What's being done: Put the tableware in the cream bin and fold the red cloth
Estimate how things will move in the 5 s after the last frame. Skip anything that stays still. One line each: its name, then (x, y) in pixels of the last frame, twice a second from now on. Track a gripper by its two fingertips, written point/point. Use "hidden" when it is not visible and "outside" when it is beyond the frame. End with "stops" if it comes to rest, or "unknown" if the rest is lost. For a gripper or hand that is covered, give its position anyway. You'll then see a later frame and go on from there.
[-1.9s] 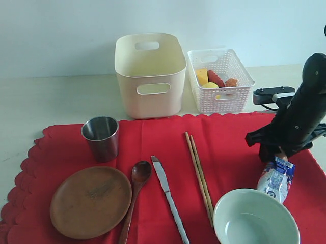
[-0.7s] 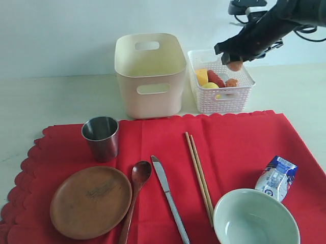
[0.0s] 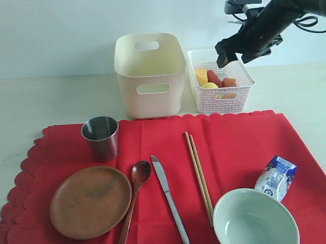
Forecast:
blue and white milk carton: (276, 180) (276, 180) (276, 180) (276, 180) (277, 185) (273, 149) (272, 96) (262, 67) (244, 56) (231, 63) (224, 74)
robot's right gripper: (218, 67)/(242, 63) (252, 108)/(282, 104) (288, 174)/outside (263, 178)/(313, 192) (260, 181)/(290, 191) (255, 140)/(283, 146) (259, 90)/(285, 95) (244, 51)/(269, 52) (228, 46)/(251, 45) (215, 53)/(234, 50) (210, 68)/(229, 65)

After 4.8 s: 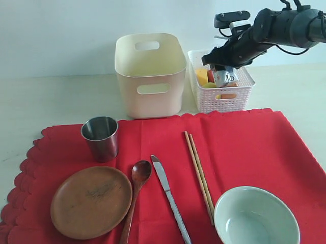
pair of wooden chopsticks: (201, 178) (201, 178) (201, 178) (201, 178) (201, 178) (201, 178) (201, 178) (201, 178) (201, 178) (201, 178) (207, 163)
pale green bowl: (257, 221) (257, 221) (257, 221) (257, 221) (257, 221) (257, 221) (257, 221) (257, 221) (257, 221) (257, 221) (274, 223)
robot's right gripper: (211, 68)/(230, 64) (204, 59)/(235, 55) (213, 50)/(240, 48) (233, 71)/(259, 69) (240, 107)/(267, 105) (202, 125)/(224, 120) (184, 147)/(203, 136) (188, 151)/(210, 142) (188, 167)/(209, 155) (189, 169)/(208, 159) (195, 156)/(197, 155)

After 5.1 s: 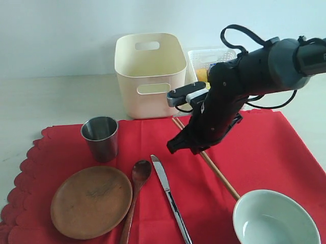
pair of wooden chopsticks: (208, 160) (157, 77) (157, 31) (170, 30) (144, 84) (144, 85) hidden hidden hidden (144, 85) (144, 85)
steel cup: (101, 138) (101, 138) (101, 138) (101, 138) (101, 138) (101, 138) (102, 138) (103, 137) (101, 128) (124, 34) (167, 19)
robot's right gripper: (194, 152)/(196, 150) (146, 70)/(149, 69) (140, 8)/(142, 7) (155, 7)/(157, 6) (150, 49)/(168, 44) (155, 46)/(175, 41) (96, 102)/(127, 86) (104, 125)/(132, 113) (111, 117)/(113, 116) (136, 23)/(138, 22) (176, 13)/(178, 13)

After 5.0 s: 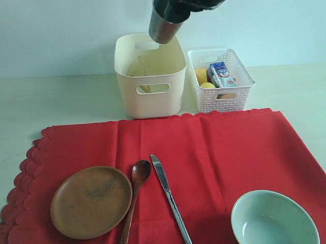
steel cup: (167, 19) (163, 52) (162, 78) (169, 77) stops
pale green bowl: (275, 224) (275, 224) (275, 224) (275, 224) (275, 224) (275, 224) (275, 224) (258, 217) (221, 158) (199, 81) (178, 41)
cream plastic bin: (150, 76) (155, 76) (158, 76) stops
robot's right gripper: (176, 13)/(178, 13) (174, 56)/(178, 55) (163, 42)/(185, 38) (186, 25)/(210, 19) (225, 87)/(252, 77) (268, 179)/(292, 161) (261, 194)/(279, 175) (266, 207)/(270, 203) (234, 147)/(236, 146) (217, 67)/(219, 67) (188, 27)/(190, 27)

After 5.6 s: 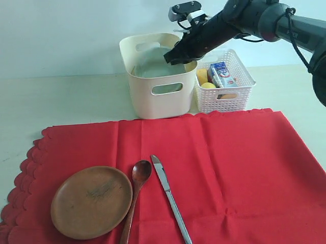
pale green bowl: (160, 72) (163, 86) (164, 90) stops
steel table knife: (172, 201) (172, 201) (172, 201) (172, 200) (169, 181) (160, 106) (160, 45) (161, 44) (156, 70) stops
robot's right gripper: (172, 61)/(175, 60) (163, 48)/(183, 42) (171, 69)/(191, 65) (159, 191)/(179, 173) (169, 198)/(173, 195) (158, 119)/(163, 116) (160, 19)/(164, 18) (159, 54)/(163, 53) (151, 54)/(166, 50) (191, 30)/(193, 29) (265, 4)/(266, 4)

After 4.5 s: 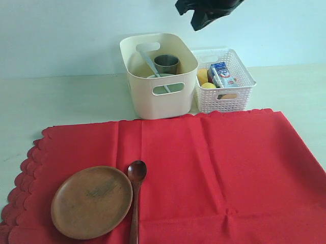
dark wooden spoon: (135, 202) (135, 202) (135, 202) (135, 202) (135, 202) (135, 202) (135, 202) (135, 202) (135, 202) (138, 202) (149, 203)
brown wooden plate: (91, 202) (91, 202) (91, 202) (91, 202) (91, 202) (91, 202) (91, 202) (91, 202) (91, 202) (95, 203) (105, 206)
robot's left gripper: outside outside outside outside outside outside outside (58, 172)/(70, 171) (71, 183)/(97, 182) (87, 190)/(109, 185) (89, 187)/(103, 183)
robot's right gripper: (195, 28)/(196, 28) (277, 2)/(277, 2) outside outside outside outside outside stops

